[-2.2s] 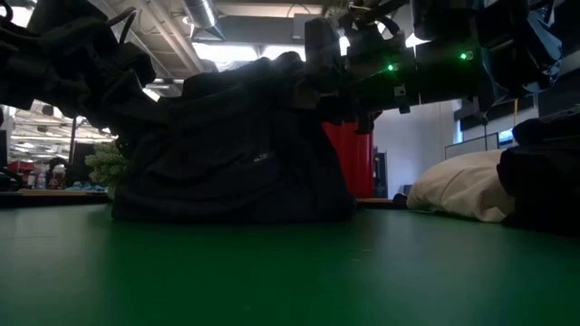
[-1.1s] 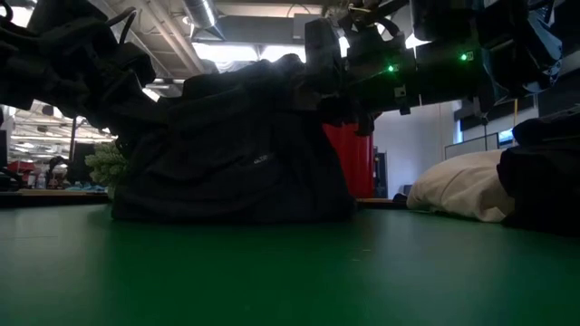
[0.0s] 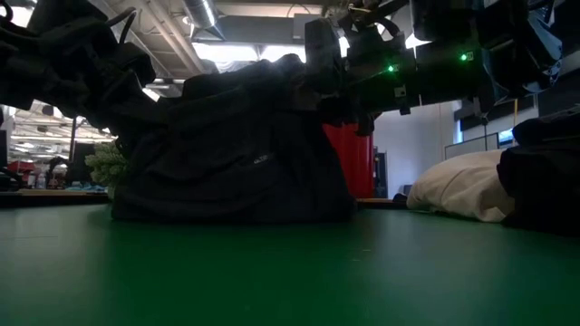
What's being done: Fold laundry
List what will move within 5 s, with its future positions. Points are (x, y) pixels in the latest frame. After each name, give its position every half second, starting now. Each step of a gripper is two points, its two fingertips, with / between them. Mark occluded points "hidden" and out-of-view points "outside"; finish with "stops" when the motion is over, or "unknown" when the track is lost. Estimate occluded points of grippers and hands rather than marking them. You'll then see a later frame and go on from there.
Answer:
dark shorts: (234, 149) (234, 149) (234, 149) (235, 149) (236, 149) (238, 150) (241, 152) (245, 154) (251, 161) (255, 167) (256, 168)
left gripper: (169, 122)/(174, 118) (169, 121)/(174, 116) (169, 119)/(173, 115) (175, 109)/(180, 104) (185, 101)/(190, 96) (185, 112)/(190, 107) (184, 120)/(189, 114) (192, 120)/(196, 116) (197, 119)/(200, 114) (194, 116)/(196, 111) (192, 113)/(194, 109)
right gripper: (276, 98)/(276, 91) (276, 98)/(276, 91) (276, 98)/(276, 91) (276, 98)/(276, 91) (276, 99)/(276, 91) (277, 101)/(277, 93) (277, 103)/(277, 96) (278, 106)/(278, 99) (280, 119)/(280, 112) (281, 130)/(281, 122) (281, 130)/(281, 123)

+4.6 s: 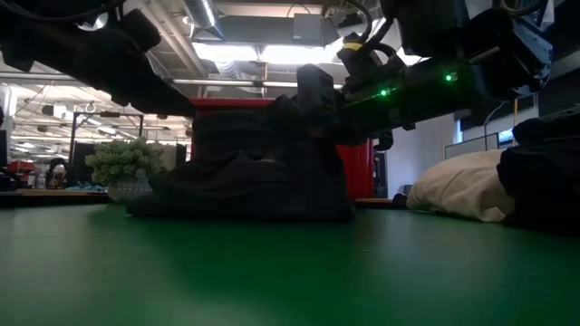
dark shorts: (256, 168) (256, 168) (256, 168) (256, 168) (260, 170) (262, 172) (262, 172) (258, 171) (246, 168) (203, 172) (201, 173)
left gripper: (193, 115)/(196, 110) (191, 112)/(193, 109) (184, 130)/(187, 126) (179, 149)/(184, 144) (174, 152)/(179, 147) (173, 157)/(178, 152) (174, 172)/(179, 168) (156, 189)/(164, 183) (122, 192)/(136, 183) (42, 191)/(71, 175) (92, 137)/(131, 114)
right gripper: (281, 130)/(281, 123) (281, 130)/(281, 123) (281, 130)/(281, 123) (281, 130)/(281, 123) (282, 134)/(282, 127) (283, 136)/(283, 129) (282, 137)/(282, 129) (283, 134)/(283, 127) (286, 128)/(286, 120) (306, 119)/(306, 110) (305, 120)/(305, 111)

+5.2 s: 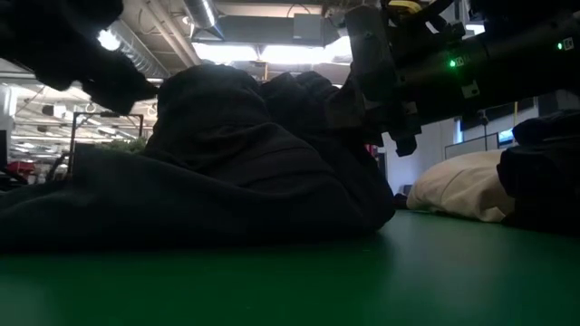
dark shorts: (201, 173) (201, 173) (200, 173) (195, 167) (170, 141) (155, 131) (171, 164) (178, 192) (176, 195) (177, 191) (181, 186)
left gripper: (124, 113)/(159, 91) (138, 95)/(170, 91) (145, 154)/(172, 118) (146, 137)/(158, 122) (99, 72)/(109, 64) (43, 31)/(55, 25) (57, 97)/(70, 93) (59, 169)/(73, 164) (63, 177)/(77, 172) (79, 164)/(92, 161) (91, 156)/(102, 154)
right gripper: (305, 120)/(305, 111) (305, 120)/(305, 111) (304, 121)/(304, 112) (300, 115)/(300, 106) (281, 86)/(281, 77) (269, 71)/(269, 62) (261, 107)/(260, 99) (264, 158)/(262, 151) (259, 167)/(256, 160) (235, 134)/(233, 127) (220, 106)/(219, 99)

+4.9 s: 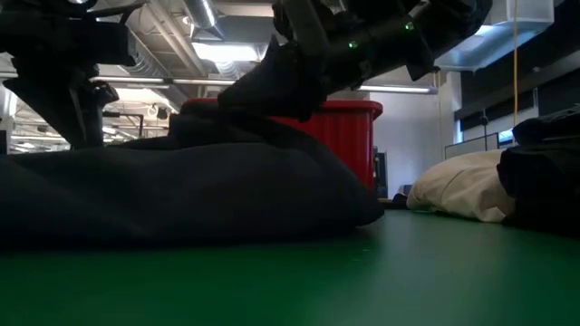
dark shorts: (181, 185) (180, 190) (179, 193) (178, 195) stops
left gripper: (89, 159)/(100, 157) (100, 145)/(111, 144) (117, 129)/(127, 127) (137, 112)/(144, 109) (150, 102)/(156, 98) (117, 139)/(142, 142) (115, 159)/(140, 158) (114, 163)/(131, 160) (115, 164)/(126, 161) (118, 167)/(129, 164) (119, 173)/(130, 170)
right gripper: (219, 103)/(218, 96) (224, 117)/(223, 110) (234, 127)/(233, 121) (249, 134)/(248, 129) (251, 129)/(250, 124) (233, 105)/(229, 99) (223, 103)/(220, 96) (214, 132)/(210, 126) (212, 156)/(207, 151) (224, 164)/(217, 160) (239, 172)/(233, 168)

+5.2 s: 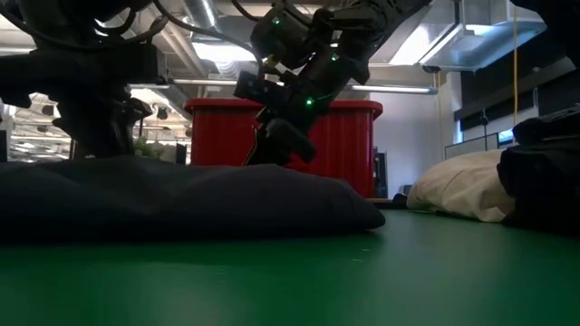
left gripper: (120, 176)/(130, 172) (131, 156)/(140, 152) (133, 135)/(142, 133) (149, 125)/(158, 122) (154, 123)/(163, 119) (157, 120)/(167, 116) (160, 119)/(169, 114) (169, 111)/(175, 107) (177, 104)/(182, 100) stops
right gripper: (246, 175)/(239, 171) (251, 158)/(247, 150) (253, 156)/(249, 149) (249, 150)/(245, 145) (244, 140)/(240, 134) (244, 132)/(239, 125) (255, 107)/(249, 100) (254, 96)/(249, 84) (254, 85)/(249, 68) stops

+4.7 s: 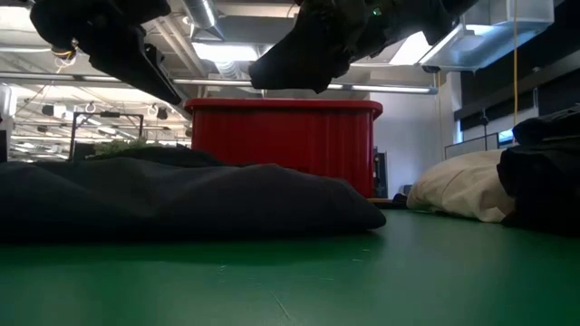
left gripper: (176, 104)/(181, 100) (174, 103)/(179, 98) (172, 101)/(177, 97) (169, 100)/(175, 95) (168, 98)/(174, 94) (169, 96)/(175, 92) (171, 95)/(176, 90) (171, 94)/(177, 90) (172, 93)/(178, 89) (166, 87)/(172, 83) (160, 81)/(167, 77)

